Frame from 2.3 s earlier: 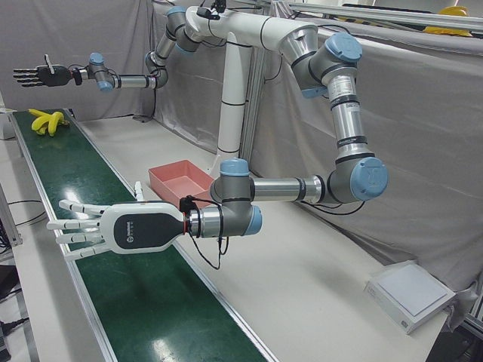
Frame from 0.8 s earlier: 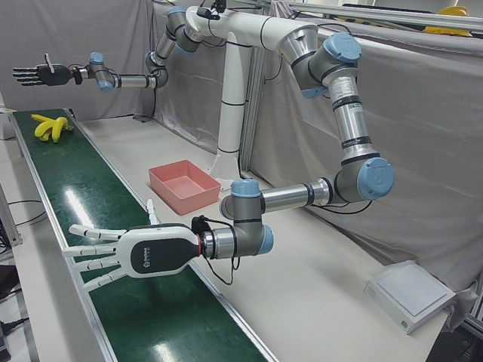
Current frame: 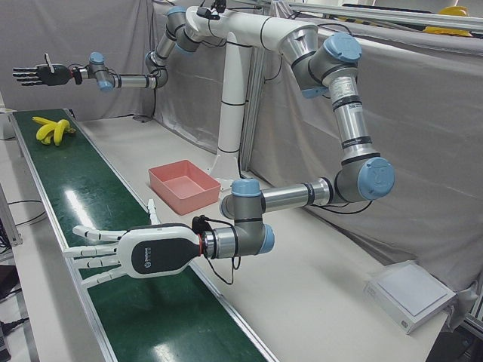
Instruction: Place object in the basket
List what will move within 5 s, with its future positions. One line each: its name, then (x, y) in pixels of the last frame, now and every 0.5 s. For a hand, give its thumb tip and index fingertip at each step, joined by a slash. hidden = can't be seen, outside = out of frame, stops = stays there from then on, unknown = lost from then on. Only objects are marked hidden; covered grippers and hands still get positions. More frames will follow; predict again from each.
yellow banana bunch: (53, 130) (54, 132) (56, 135) (57, 137) (58, 139) (59, 141) (61, 143) (62, 145) (63, 147) (65, 150) (66, 152)
right robot hand: (151, 200)/(73, 230) (149, 201)/(73, 230) (149, 200)/(73, 228) (149, 199)/(73, 226) (149, 199)/(74, 226) (149, 198)/(74, 225) (150, 196)/(74, 222) (150, 193)/(74, 218) stops

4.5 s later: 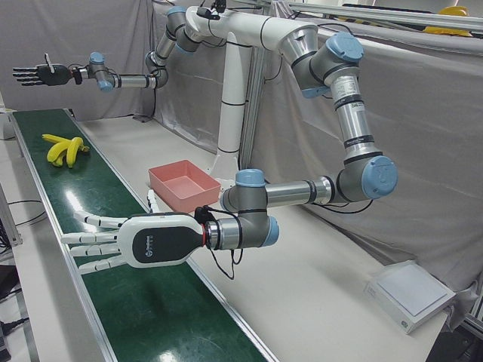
yellow banana bunch: (65, 150) (66, 153) (67, 155) (69, 158) (71, 160) (73, 163) (75, 166) (76, 169) (78, 172) (80, 175) (81, 178)
right robot hand: (150, 191)/(74, 215) (150, 191)/(74, 215) (151, 190)/(74, 215) (151, 190)/(75, 215) (151, 188)/(74, 212) (151, 188)/(74, 212) (150, 191)/(76, 214) (150, 194)/(77, 217) (149, 187)/(77, 203) (147, 182)/(76, 188) (144, 178)/(74, 175)

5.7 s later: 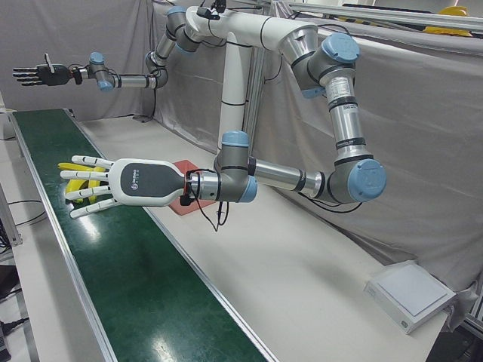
yellow banana bunch: (84, 183) (86, 186) (88, 189) (90, 193) (93, 197) (95, 201) (98, 205) (105, 205) (113, 203) (123, 188) (134, 169)
right robot hand: (140, 173)/(72, 158) (138, 175)/(73, 163) (135, 177)/(73, 167) (133, 178)/(75, 170) (130, 180)/(75, 174) (125, 183)/(71, 182) (119, 186)/(66, 189) (116, 189)/(72, 193) (113, 192)/(83, 196) (118, 178)/(94, 181) (126, 159)/(106, 160)

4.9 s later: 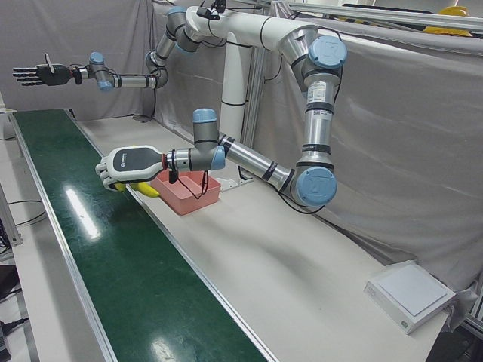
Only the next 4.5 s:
yellow banana bunch: (132, 171) (140, 162) (163, 162) (182, 161) (189, 155) (196, 149) (194, 161) (190, 180) (187, 182) (184, 183)
right robot hand: (125, 161)/(104, 162) (134, 151)/(112, 150) (156, 156)/(137, 157) (175, 158)/(159, 161) (183, 154)/(168, 157) (191, 150)/(176, 152) (196, 146)/(175, 152) (201, 142)/(169, 153) (205, 126)/(169, 138) (209, 112)/(170, 125)

